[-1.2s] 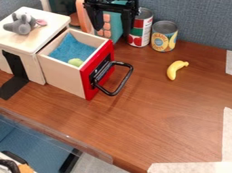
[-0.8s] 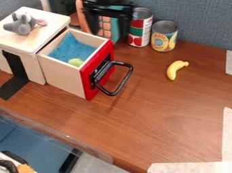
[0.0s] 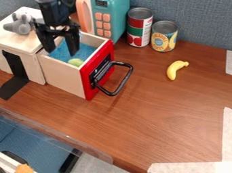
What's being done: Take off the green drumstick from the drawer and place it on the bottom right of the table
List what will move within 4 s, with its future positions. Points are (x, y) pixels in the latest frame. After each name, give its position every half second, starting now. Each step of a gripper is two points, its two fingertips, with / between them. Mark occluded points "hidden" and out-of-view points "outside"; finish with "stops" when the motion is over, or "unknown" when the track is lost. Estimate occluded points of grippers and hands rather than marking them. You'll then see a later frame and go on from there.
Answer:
green toy drumstick: (77, 64) (77, 64) (79, 70) (80, 73) (78, 74) (82, 64) (113, 46) (143, 77) (153, 112)
wooden drawer with red front: (79, 64) (79, 65) (78, 71) (77, 75) (76, 75) stops
blue cloth: (72, 52) (72, 52) (72, 60) (71, 65) stops
black robot gripper: (50, 52)/(73, 55) (57, 62)/(79, 65) (64, 63)/(85, 69) (65, 70)/(86, 75) (64, 78)/(82, 81) (69, 69)/(82, 71) (97, 48)/(110, 52) (126, 77)/(137, 83) (139, 111)/(149, 119)

